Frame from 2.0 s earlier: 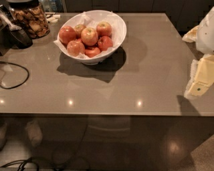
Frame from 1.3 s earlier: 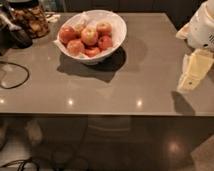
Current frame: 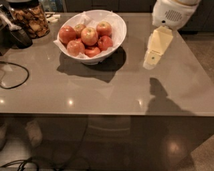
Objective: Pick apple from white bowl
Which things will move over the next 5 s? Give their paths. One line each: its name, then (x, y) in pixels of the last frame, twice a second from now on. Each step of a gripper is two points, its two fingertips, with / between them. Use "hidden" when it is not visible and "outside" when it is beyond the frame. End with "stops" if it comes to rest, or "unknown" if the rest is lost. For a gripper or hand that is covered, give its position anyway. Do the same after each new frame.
robot gripper: (148, 67)/(154, 24) (138, 60)/(147, 18) (131, 54)/(142, 14) (122, 48)/(135, 9) (116, 43)/(129, 5) (104, 38)/(116, 3) (94, 35)/(104, 2) (90, 34)/(99, 2) (89, 33)/(97, 3) (89, 33)/(97, 4) (90, 34)/(96, 6)

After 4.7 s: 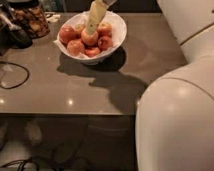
robot gripper: (90, 33)/(97, 5) (90, 35)/(96, 6) (90, 36)/(96, 7) (90, 36)/(95, 9) (88, 37)/(94, 9) (87, 37)/(93, 11) (87, 39)/(92, 12) (87, 40)/(92, 14) (86, 41)/(92, 15) (85, 42)/(91, 16) (85, 43)/(91, 18)

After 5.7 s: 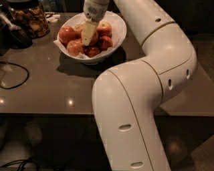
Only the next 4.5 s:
red-yellow apple: (90, 36) (89, 36) (89, 36) (89, 36) (89, 35) (91, 29) (93, 23) (92, 17) (88, 12) (85, 10)
robot gripper: (86, 44)/(91, 20) (86, 44)/(91, 23) (87, 43)/(91, 26) (88, 43)/(91, 28) (87, 41)/(91, 27) (89, 34)/(93, 21) (90, 29)/(95, 15) (89, 23)/(94, 10) (87, 18)/(91, 5) (83, 15)/(87, 3)

